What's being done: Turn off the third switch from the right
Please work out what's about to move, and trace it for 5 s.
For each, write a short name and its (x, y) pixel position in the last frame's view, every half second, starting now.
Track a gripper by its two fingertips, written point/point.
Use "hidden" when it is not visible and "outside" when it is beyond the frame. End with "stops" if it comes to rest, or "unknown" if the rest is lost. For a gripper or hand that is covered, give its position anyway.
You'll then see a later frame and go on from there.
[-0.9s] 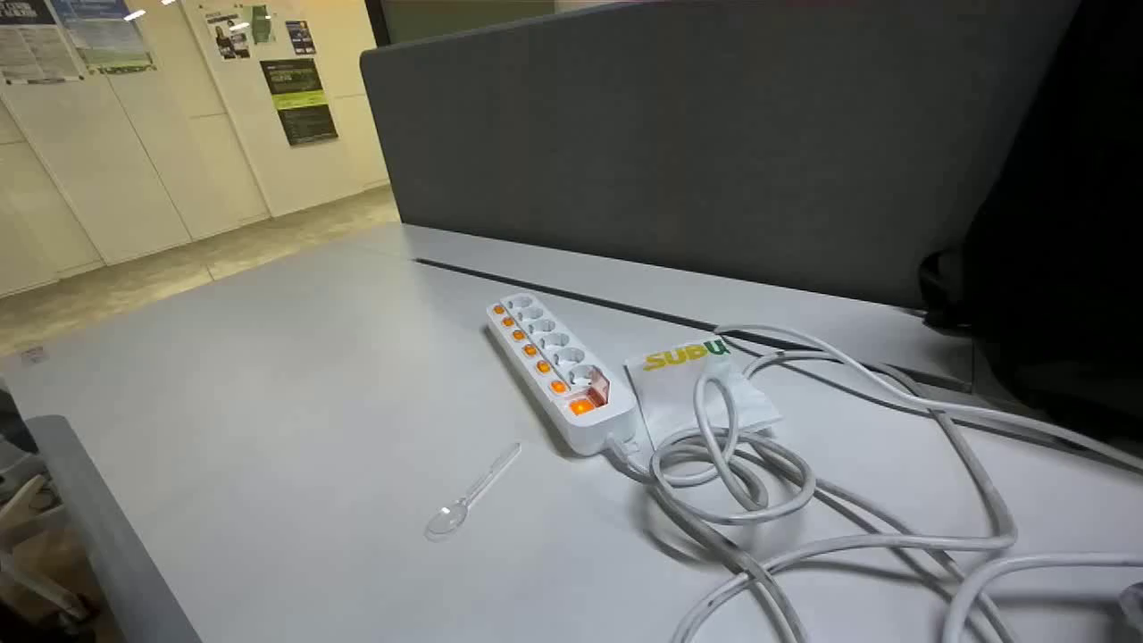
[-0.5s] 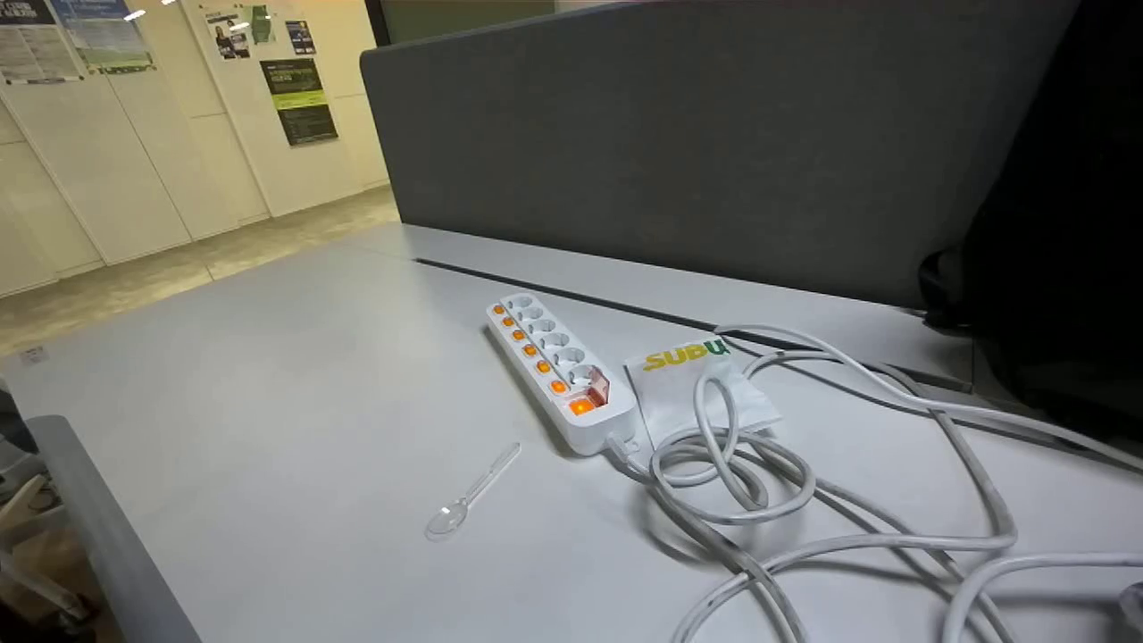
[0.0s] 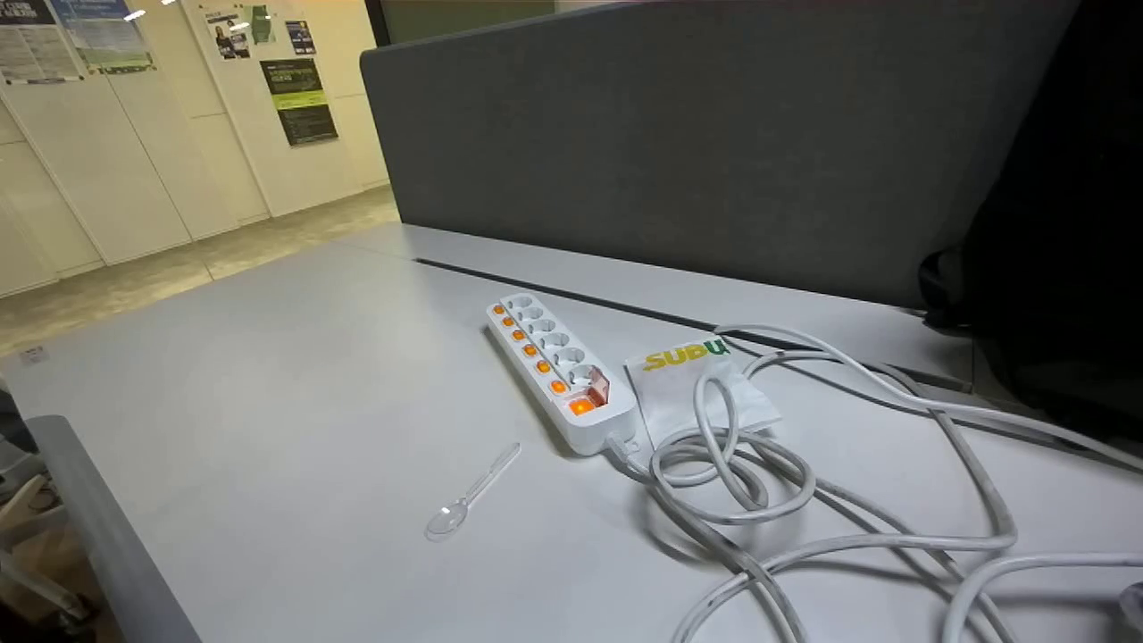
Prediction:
black robot gripper: outside outside (439, 88)/(576, 46) (448, 203)/(512, 224) (488, 222)/(535, 250) (509, 270)/(539, 289) (529, 318)/(543, 328) (537, 344)/(542, 349) (531, 345)/(535, 352) stops

